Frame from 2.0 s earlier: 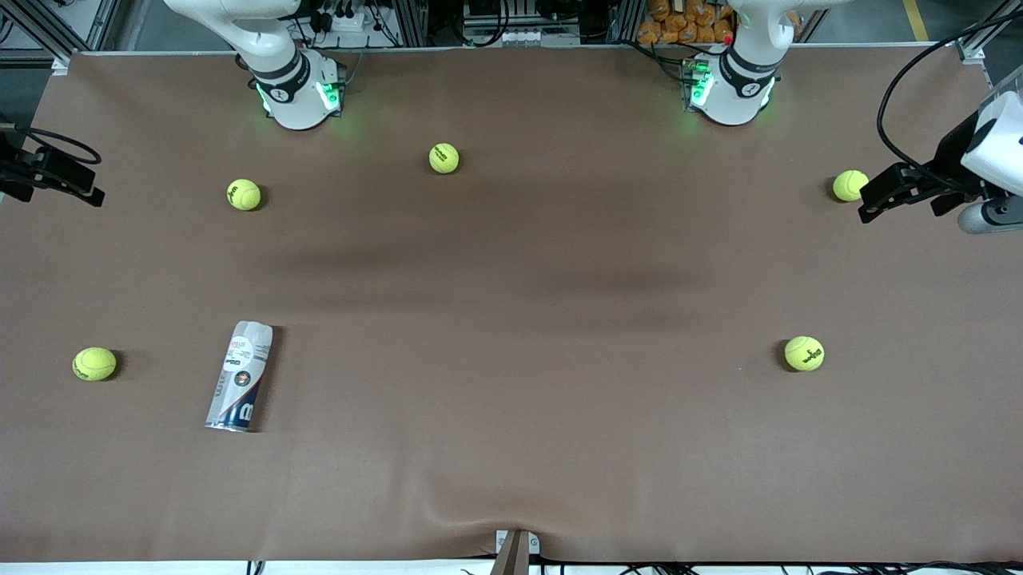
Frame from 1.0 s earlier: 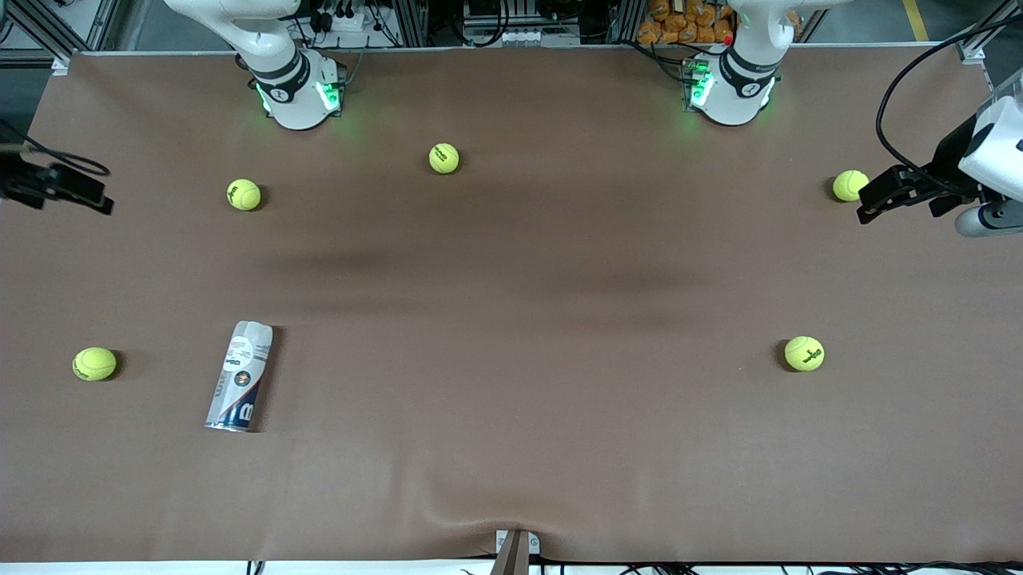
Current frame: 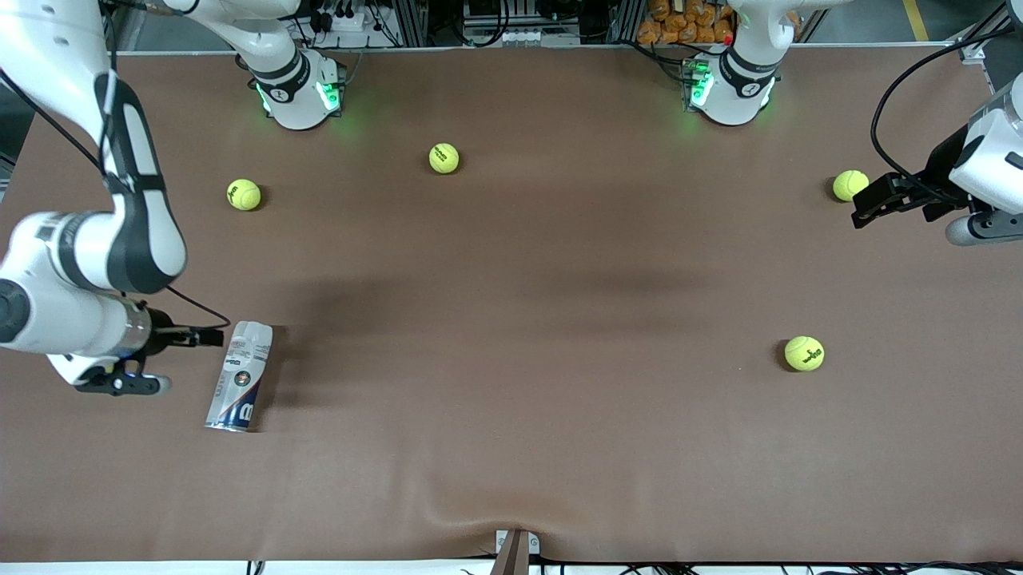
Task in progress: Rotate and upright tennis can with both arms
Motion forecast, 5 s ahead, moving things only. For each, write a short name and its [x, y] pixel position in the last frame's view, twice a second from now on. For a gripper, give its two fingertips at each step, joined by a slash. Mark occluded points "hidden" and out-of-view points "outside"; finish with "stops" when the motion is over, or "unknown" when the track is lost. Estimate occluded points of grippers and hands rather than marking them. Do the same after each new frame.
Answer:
tennis ball can: [240, 375] [240, 375] [240, 375] [240, 375] [240, 375] [240, 377] [238, 378] [227, 377] [227, 377] [269, 366] [358, 332]
robot's right gripper: [169, 337]/[217, 339] [203, 358]/[246, 361] [217, 364]/[258, 367] [223, 363]/[264, 366] [225, 365]/[262, 368] [231, 369]/[257, 371] [228, 370]/[255, 371] [216, 370]/[247, 368] [213, 372]/[245, 366] [239, 376]/[271, 361] [338, 356]/[365, 333]

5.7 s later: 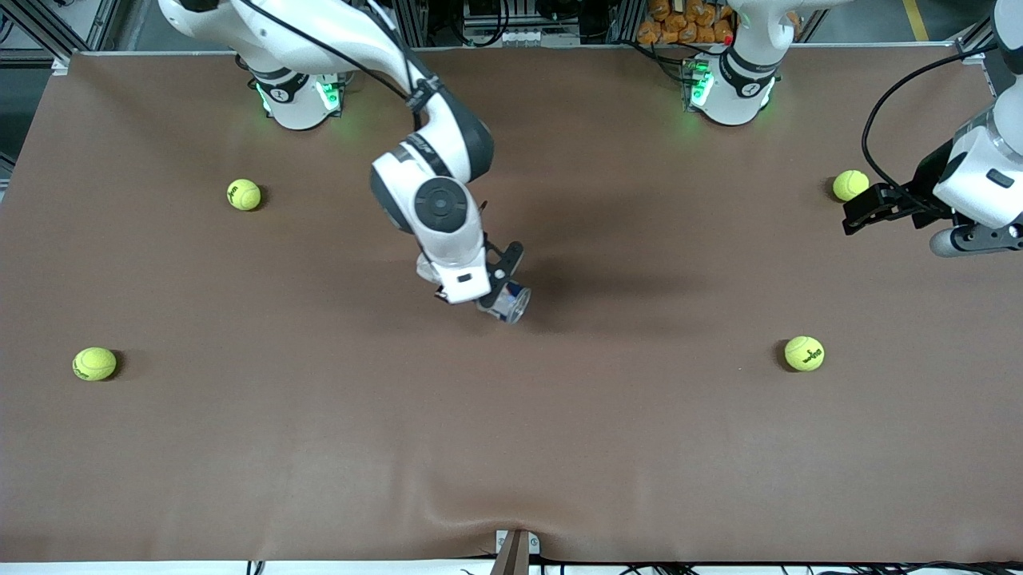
tennis ball can: [475, 287] [494, 280] [514, 273] stops
robot's left gripper: [848, 229]/[912, 223] [847, 233]/[909, 226] [847, 234]/[910, 227] [844, 237]/[906, 231] [842, 240]/[903, 233] [840, 241]/[901, 235] [830, 246]/[890, 240] [778, 260]/[829, 257] [713, 276]/[752, 271] [666, 287]/[695, 276] [631, 297]/[654, 281]
robot's right gripper: [456, 294]/[472, 267] [486, 282]/[495, 253] [508, 289]/[508, 259] [510, 290]/[509, 254] [511, 291]/[508, 252] [515, 295]/[512, 255] [513, 277]/[511, 235] [445, 324]/[454, 278] [360, 357]/[385, 310] [230, 352]/[273, 308] [127, 297]/[184, 266]

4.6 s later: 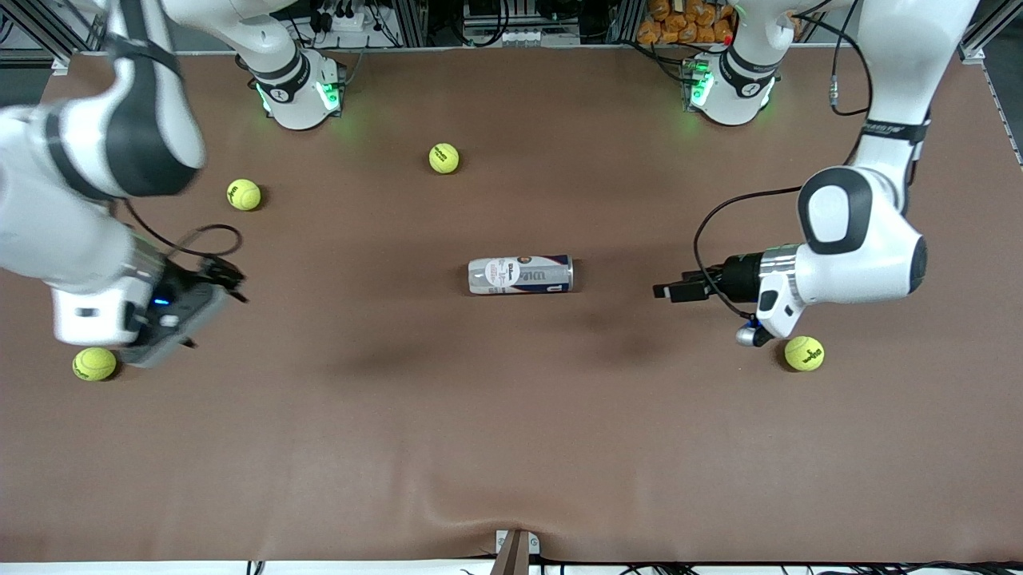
robot's left gripper: [656, 291]/[682, 278] [623, 299]/[644, 281] [599, 292]/[616, 281] [591, 288]/[604, 285] [578, 278]/[590, 277] [572, 271]/[582, 271] [561, 269]/[568, 269] [558, 271]/[562, 270] [557, 269]/[559, 269] [557, 272]/[557, 272] [558, 283]/[558, 283]
robot's right gripper: [196, 342]/[243, 300] [114, 283]/[172, 256] [102, 233]/[163, 224] [60, 194]/[122, 194] [49, 181]/[112, 185] [34, 178]/[100, 184] [42, 184]/[108, 189] [41, 184]/[106, 189] [38, 183]/[104, 189] [29, 181]/[96, 187] [29, 181]/[95, 187]

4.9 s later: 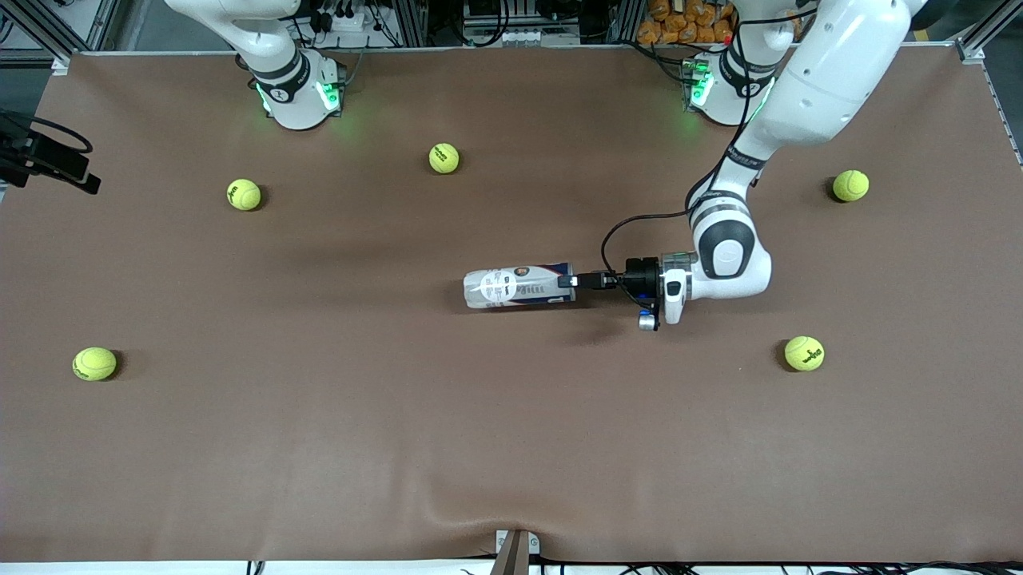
tennis ball can: [519, 286] [535, 277] [548, 278] [565, 281] [544, 272] [529, 270] stops
robot's left gripper: [558, 282]/[558, 282] [567, 277]/[568, 277] [561, 278]/[563, 277] [572, 279]/[574, 278] [536, 260]/[539, 259] [517, 263]/[520, 262] [504, 268]/[535, 261] [499, 255]/[548, 244] [563, 250]/[617, 233] [719, 298]/[768, 266] [839, 310]/[886, 275]

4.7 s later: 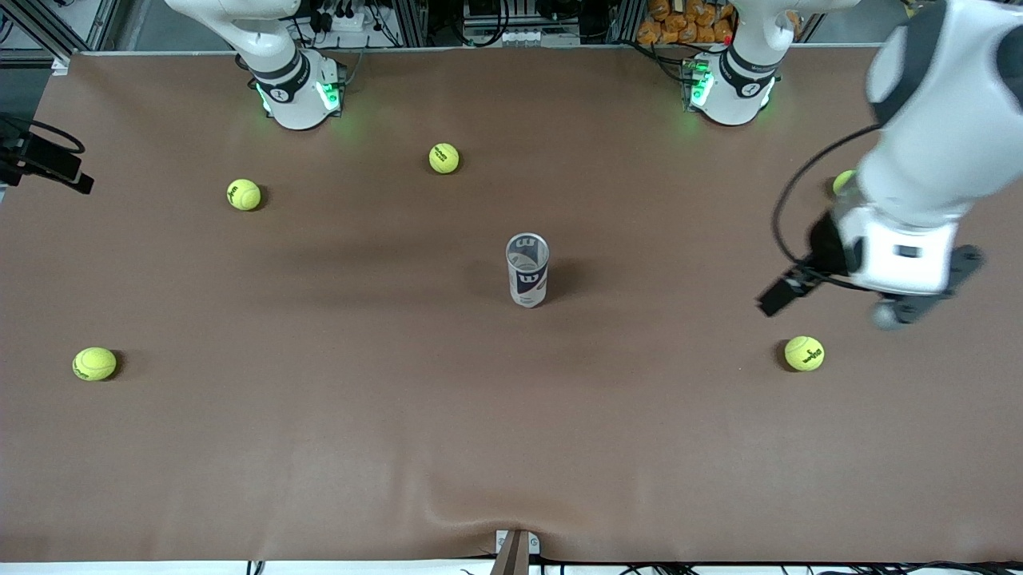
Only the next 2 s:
robot's left gripper: [767, 310]/[813, 275] [865, 303]/[918, 275] [899, 276]/[966, 265] [871, 220]/[936, 213] [832, 201]/[896, 198]

